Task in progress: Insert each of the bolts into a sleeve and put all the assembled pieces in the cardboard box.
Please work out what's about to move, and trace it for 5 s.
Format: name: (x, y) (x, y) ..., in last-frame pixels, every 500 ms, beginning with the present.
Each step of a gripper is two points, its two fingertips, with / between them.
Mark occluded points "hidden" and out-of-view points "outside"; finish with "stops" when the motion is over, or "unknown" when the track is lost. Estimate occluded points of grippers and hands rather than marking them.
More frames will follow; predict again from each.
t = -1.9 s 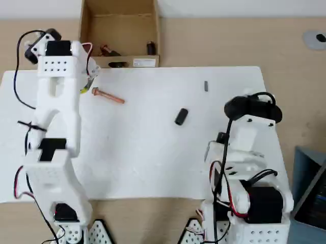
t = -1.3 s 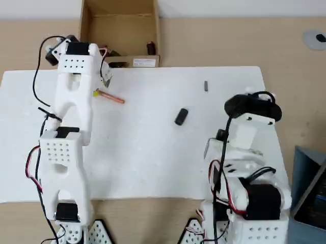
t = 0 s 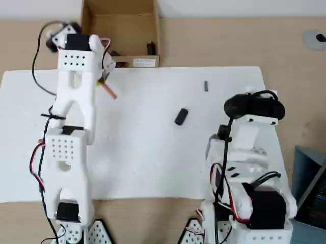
copper bolt: (106, 88) (102, 107) (99, 126) (98, 121) (114, 118) (119, 121) (124, 124) (127, 126) (131, 130) (141, 141) (145, 144)
black sleeve: (223, 133) (224, 137) (224, 140) (207, 133) (167, 130) (158, 136) (149, 143) (146, 145) (147, 145) (150, 147) (151, 149)
left gripper: (99, 84)/(97, 80) (100, 94)/(96, 93) (101, 104)/(95, 106) (99, 112)/(92, 113) (115, 111)/(106, 113) (120, 113)/(110, 115) (124, 116)/(115, 118) (127, 117)/(118, 119) (131, 121)/(122, 123) (141, 137)/(129, 136) (142, 145)/(127, 142)
right gripper: (215, 135)/(229, 136) (216, 137)/(230, 137) (215, 137)/(229, 138) (201, 129)/(213, 129) (161, 134)/(173, 127) (152, 140)/(163, 132) (142, 146)/(154, 137) (139, 148)/(149, 138) (140, 147)/(150, 137) (142, 149)/(152, 137) (142, 150)/(152, 137)

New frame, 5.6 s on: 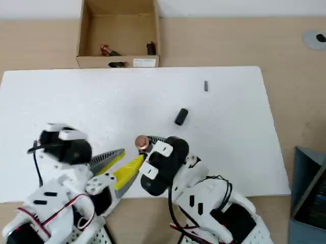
copper bolt: (150, 149) (161, 140) (179, 127) hidden hidden hidden hidden hidden hidden (145, 38) (145, 38)
black sleeve: (152, 150) (163, 141) (178, 120) (163, 73) (139, 35) hidden hidden hidden hidden (143, 48) (143, 48)
left gripper: (143, 156)/(125, 150) (96, 138)/(87, 137) (66, 133)/(62, 133) (70, 139)/(66, 139) stops
right gripper: (142, 150)/(152, 137) (153, 142)/(165, 131) (168, 121)/(182, 115) (155, 77)/(169, 72) (133, 41)/(144, 35) (134, 47)/(145, 41) (133, 47)/(146, 37) (131, 37)/(145, 26) (133, 39)/(148, 28) (150, 49)/(164, 40) (179, 74)/(194, 70)

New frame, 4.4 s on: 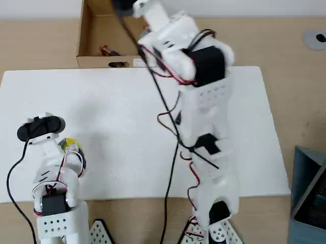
left gripper: (70, 139)/(66, 139) (70, 139)/(66, 139) (70, 139)/(66, 139) (70, 139)/(66, 139) (70, 139)/(66, 139) (70, 139)/(66, 139) (70, 139)/(66, 139) (68, 137)/(64, 137) (65, 135)/(61, 135) (60, 130)/(55, 131) (51, 129)/(45, 129)
right gripper: (143, 43)/(157, 34) (180, 71)/(195, 66) (178, 87)/(193, 84) (175, 102)/(191, 102) (173, 115)/(189, 116) (173, 113)/(186, 114) (172, 111)/(184, 112) (183, 111)/(195, 112) (204, 113)/(216, 114) (228, 117)/(240, 119) (244, 119)/(256, 124)

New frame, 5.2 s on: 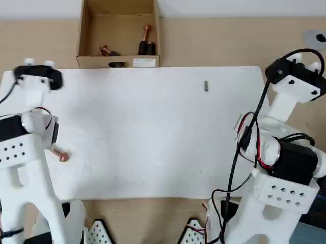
copper bolt: (55, 150) (55, 150) (55, 150) (55, 150) (55, 150) (55, 150) (55, 153) (59, 149) (64, 127) (62, 110) (60, 108)
left gripper: (46, 130)/(40, 130) (42, 143)/(39, 139) (41, 152)/(39, 144) (45, 147)/(43, 138) (48, 148)/(46, 138) (52, 155)/(49, 144) (57, 161)/(54, 150) (65, 154)/(62, 145) (70, 131)/(66, 122) (72, 112)/(66, 101) (73, 103)/(67, 94)

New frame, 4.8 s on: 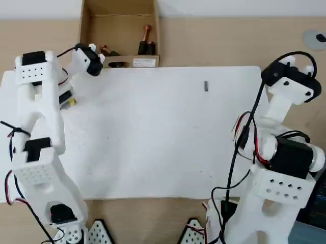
copper bolt: (60, 108) (60, 108) (60, 108) (62, 110) (68, 109) (75, 108) (81, 108) (85, 115) (98, 120) (108, 124) (118, 128)
black sleeve: hidden hidden hidden hidden hidden hidden (230, 122) (205, 121) (177, 127) (164, 135) (151, 144)
left gripper: (74, 103)/(67, 93) (73, 104)/(67, 97) (73, 107)/(68, 100) (75, 105)/(70, 100) (79, 103)/(73, 99) (84, 101)/(77, 99) (88, 99)/(80, 99) (83, 102)/(74, 105) (96, 109)/(86, 112) (106, 111)/(96, 114) (116, 114)/(105, 116)
right gripper: (245, 120)/(257, 125) (245, 120)/(257, 125) (245, 120)/(257, 125) (245, 120)/(257, 125) (237, 121)/(250, 124) (229, 121)/(242, 123) (221, 122)/(235, 123) (198, 121)/(211, 119) (170, 129)/(183, 124) (156, 137)/(168, 130) (143, 145)/(154, 136)

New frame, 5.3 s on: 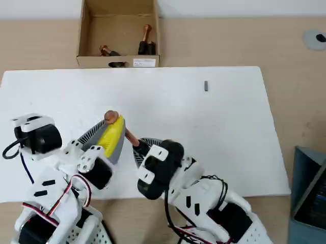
copper bolt: (124, 131) (131, 142) (139, 150) (144, 151) (154, 144) (174, 124) (189, 105) (176, 77) hidden hidden hidden
black sleeve: (143, 149) (144, 150) (145, 151) (146, 152) (155, 144) (175, 126) (190, 109) (165, 61) (148, 34) hidden hidden
left gripper: (122, 115)/(111, 117) (130, 133)/(119, 133) (138, 146)/(127, 145) (139, 152)/(122, 150) (111, 148)/(95, 147) (77, 142)/(72, 143) (76, 149)/(72, 149) (80, 156)/(75, 156) stops
right gripper: (134, 150)/(145, 139) (136, 153)/(146, 141) (137, 154)/(147, 142) (137, 154)/(148, 141) (146, 146)/(158, 135) (165, 126)/(179, 119) (179, 106)/(194, 103) (157, 63)/(171, 58) (137, 37)/(149, 31) (130, 40)/(141, 33) (128, 45)/(140, 38)

